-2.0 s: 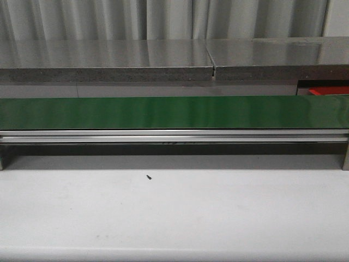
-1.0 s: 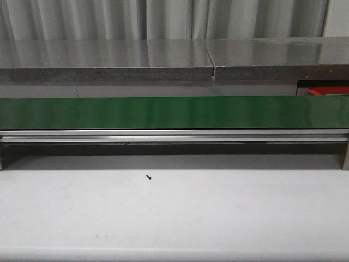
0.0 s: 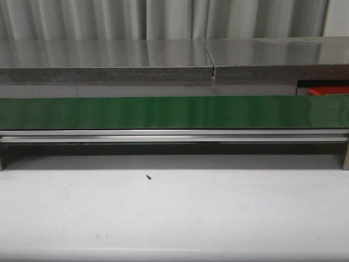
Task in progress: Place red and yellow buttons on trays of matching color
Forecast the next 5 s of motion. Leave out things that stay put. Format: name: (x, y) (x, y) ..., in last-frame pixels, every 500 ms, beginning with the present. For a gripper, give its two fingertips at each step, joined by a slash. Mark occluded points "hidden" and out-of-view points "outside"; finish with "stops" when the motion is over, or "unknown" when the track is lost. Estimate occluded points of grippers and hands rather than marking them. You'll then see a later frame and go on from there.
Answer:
red mushroom push button: hidden hidden hidden hidden hidden hidden hidden hidden hidden (6, 93) (25, 93)

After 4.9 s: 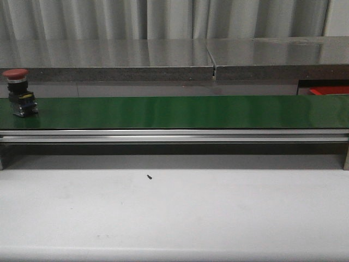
red mushroom push button: (21, 93) (42, 93) (61, 92) (81, 92) (101, 92) (121, 92) (142, 92) (163, 92) (184, 92) (205, 92) (226, 91)
yellow mushroom push button: hidden hidden hidden hidden hidden hidden hidden hidden (4, 93) (20, 92) (39, 92)

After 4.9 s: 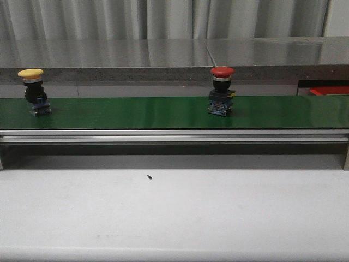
red mushroom push button: (221, 91) (242, 91) (264, 91) (286, 88) (309, 80) (331, 73) (345, 68) hidden hidden hidden hidden
yellow mushroom push button: (35, 92) (55, 92) (75, 92) (95, 92) (115, 91) (135, 91) (155, 91) (173, 91) (194, 91) (214, 91) (234, 90)
robot's right gripper: outside outside outside outside (316, 60)/outside (313, 90)/(333, 90) outside outside outside outside outside

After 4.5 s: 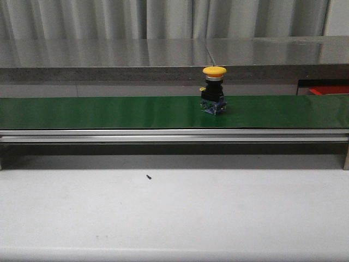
yellow mushroom push button: (214, 91) (234, 90) (255, 90) (276, 90) (292, 90) hidden hidden hidden hidden hidden hidden
robot's right gripper: outside outside outside (310, 75)/(340, 72) (282, 80)/(308, 78) (315, 76)/(333, 76) outside outside outside outside outside

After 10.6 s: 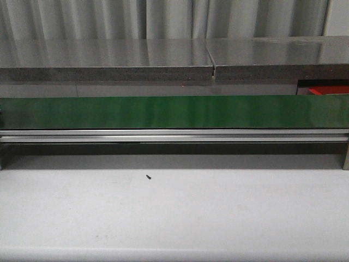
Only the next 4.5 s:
red mushroom push button: hidden (4, 93) (21, 93) (40, 93) (59, 93) (80, 93) (101, 93) (121, 93) (141, 92) (161, 92)

